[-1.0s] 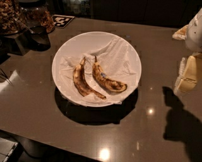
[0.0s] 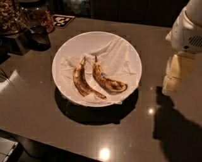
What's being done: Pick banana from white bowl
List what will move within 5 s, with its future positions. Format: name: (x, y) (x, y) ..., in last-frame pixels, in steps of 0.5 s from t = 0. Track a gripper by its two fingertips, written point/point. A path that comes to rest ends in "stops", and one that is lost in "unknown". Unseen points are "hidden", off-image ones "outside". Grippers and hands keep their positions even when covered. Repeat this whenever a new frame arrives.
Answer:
robot gripper: (168, 94)/(167, 39) (154, 94)/(155, 40) (140, 95)/(144, 41) (126, 93)/(132, 42) (121, 94)/(128, 44) (117, 94)/(123, 45) (114, 91)/(120, 46) (111, 88)/(116, 47) (107, 86)/(113, 51) (106, 87)/(111, 54) (105, 87)/(111, 56)

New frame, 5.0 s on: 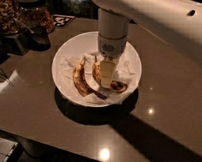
overripe banana with blue sticker: (107, 79) (107, 79) (107, 79) (107, 79) (107, 79) (106, 78) (106, 77) (106, 73) (107, 70) (114, 70) (121, 70)
robot gripper: (105, 87)/(111, 56) (105, 88)/(110, 59) (105, 90)/(109, 62) (104, 90)/(108, 65) (104, 90)/(107, 70) (106, 89)/(107, 76) (108, 85)/(108, 74) (110, 82)/(111, 70) (112, 79)/(114, 66) (120, 80)/(120, 66) (127, 80)/(127, 66)

